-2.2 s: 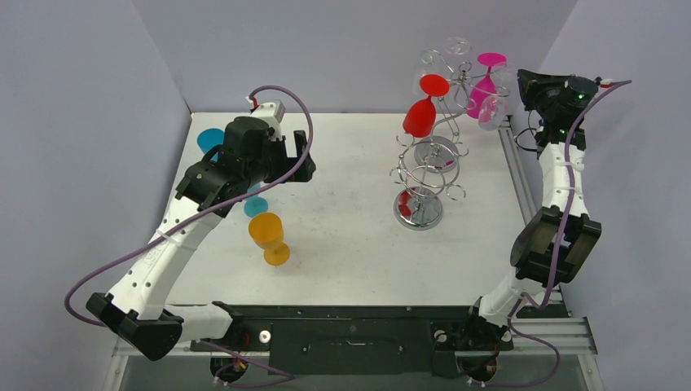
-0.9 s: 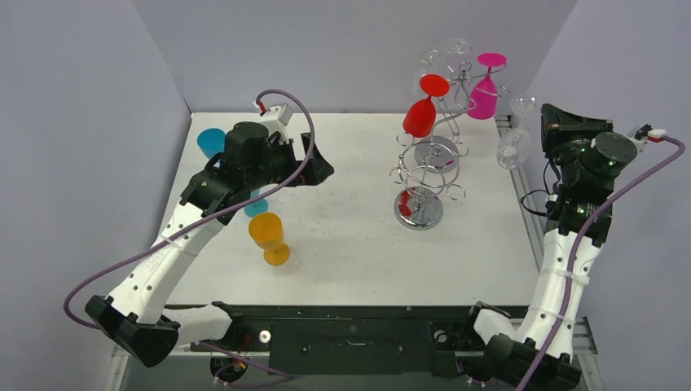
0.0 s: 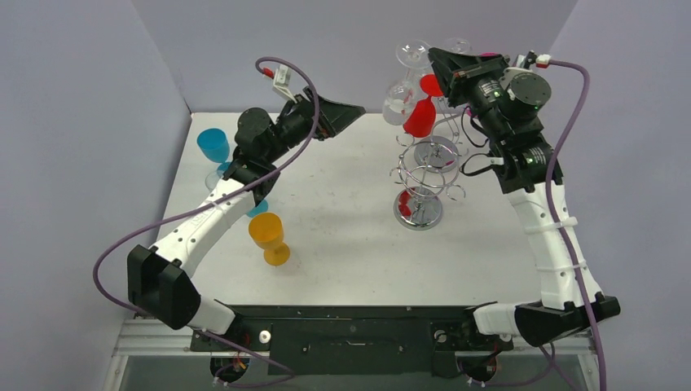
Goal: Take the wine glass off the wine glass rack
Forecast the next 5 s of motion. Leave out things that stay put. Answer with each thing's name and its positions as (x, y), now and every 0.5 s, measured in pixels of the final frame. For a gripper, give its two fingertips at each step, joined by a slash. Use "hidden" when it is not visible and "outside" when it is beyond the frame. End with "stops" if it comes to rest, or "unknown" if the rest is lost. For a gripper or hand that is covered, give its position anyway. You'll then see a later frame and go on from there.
clear wine glass: (404, 86) (379, 70) (365, 61) (360, 57) (355, 58) (350, 64) (342, 71) (305, 89) (258, 111) (212, 186) (207, 224)
robot's left gripper: (351, 112)/(363, 109) (339, 100)/(341, 93) (344, 101)/(340, 92) (340, 92)/(331, 88) (337, 85)/(331, 83) (334, 80)/(331, 81) (323, 77)/(322, 77) (311, 77)/(311, 77) (254, 106)/(255, 105) (202, 186)/(204, 185) (217, 220)/(218, 219)
robot's right gripper: (431, 51)/(431, 51) (408, 38)/(408, 38) (396, 30)/(396, 30) (399, 22)/(399, 22) (404, 21)/(404, 21) (395, 34)/(395, 34) (395, 44)/(395, 44) (403, 64)/(397, 79) (402, 80)/(407, 103) (407, 95)/(422, 114) (409, 103)/(426, 120)

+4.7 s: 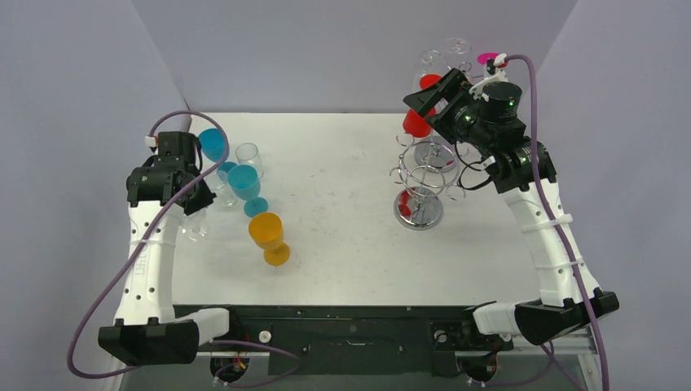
clear wine glass: (194, 216) (215, 229) stops
robot's left gripper: (202, 206)/(203, 205) (224, 220)/(225, 219) (226, 218)/(227, 217) (216, 214)/(226, 209) (203, 202)/(221, 193) (216, 171)/(246, 161) (276, 168)/(308, 167) (298, 156)/(329, 156) (308, 153)/(338, 153) stops
robot's right gripper: (408, 99)/(424, 117) (411, 104)/(429, 121) (414, 104)/(431, 121) (414, 104)/(431, 121) (417, 92)/(435, 110) (450, 70)/(467, 91) (503, 54)/(515, 77) (508, 64)/(513, 79) (511, 56)/(513, 66) (501, 56)/(502, 65) (497, 56)/(497, 65)

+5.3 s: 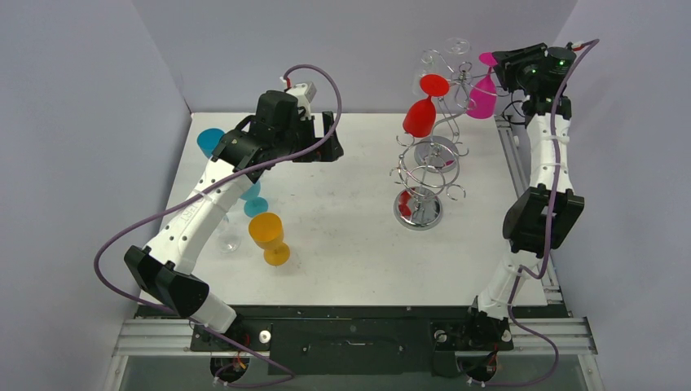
pink wine glass: (485, 89) (485, 89) (485, 89) (485, 89) (487, 87) (488, 82) (487, 82) (488, 82) (487, 78) stops

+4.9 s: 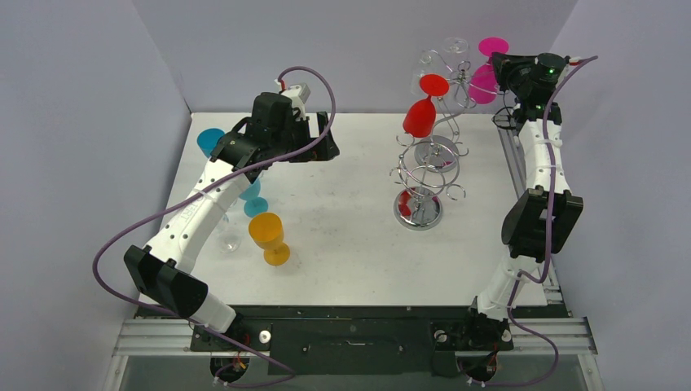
pink wine glass: (487, 73) (487, 77) (489, 77) (491, 78) (498, 73) (496, 75) (492, 80) (486, 77) (480, 65) (491, 64) (503, 64)
robot's right gripper: (491, 55)/(491, 55) (493, 60)/(493, 60) (498, 61)/(498, 61) (500, 61)/(500, 61) (507, 53)/(507, 53) (506, 59)/(506, 59) (502, 63)/(502, 63) (492, 60)/(492, 60) (488, 47)/(488, 47) (491, 44)/(491, 44) (502, 49)/(502, 49)

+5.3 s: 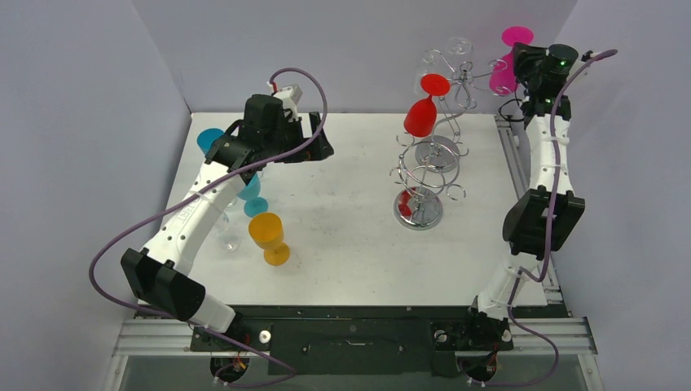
pink wine glass: (509, 64) (546, 58) (557, 47) (458, 38) (367, 42) (339, 51) (331, 57) (320, 59) (307, 59) (283, 113) (283, 145)
robot's left gripper: (303, 153)/(331, 151) (303, 152)/(331, 149) (303, 145)/(331, 142) (306, 113)/(326, 108) (310, 83)/(316, 78) (304, 75)/(301, 70) (302, 72)/(297, 72) (303, 71)/(303, 71) (298, 60)/(298, 60) (290, 102)/(290, 102) (294, 139)/(294, 139)
robot's right gripper: (516, 46)/(516, 46) (549, 40)/(549, 40) (564, 32)/(564, 32) (485, 22)/(485, 22) (395, 33)/(395, 33) (375, 41)/(375, 41) (374, 49)/(374, 49) (379, 56)/(379, 56) (425, 54)/(414, 77) (445, 61)/(450, 81) (463, 68)/(480, 87)

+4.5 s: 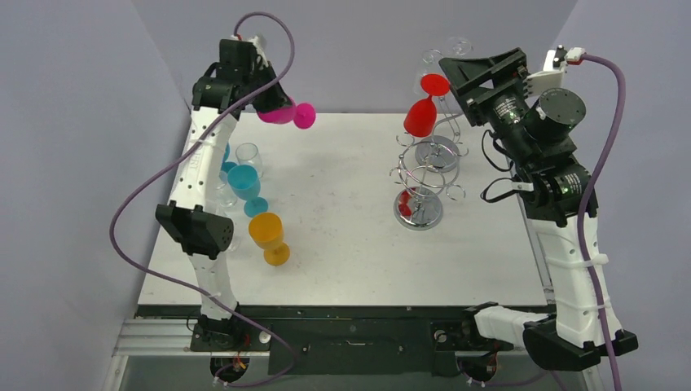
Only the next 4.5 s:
pink wine glass: (283, 112) (283, 145) (280, 160) (284, 169) stops
robot's left gripper: (291, 103)/(291, 103) (294, 139)/(294, 139) (292, 152)/(292, 152) (293, 162)/(294, 162) (288, 160)/(299, 161) (284, 151)/(301, 152) (274, 133)/(303, 133) (274, 145)/(308, 145) (276, 150)/(310, 151) (276, 152)/(309, 153)
robot's right gripper: (445, 61)/(450, 82) (463, 68)/(481, 88) (464, 78)/(482, 96) (465, 81)/(482, 100) (463, 84)/(480, 102) (452, 85)/(467, 102) (435, 87)/(445, 101) (434, 89)/(438, 100) (440, 86)/(443, 96) (437, 91)/(439, 98)

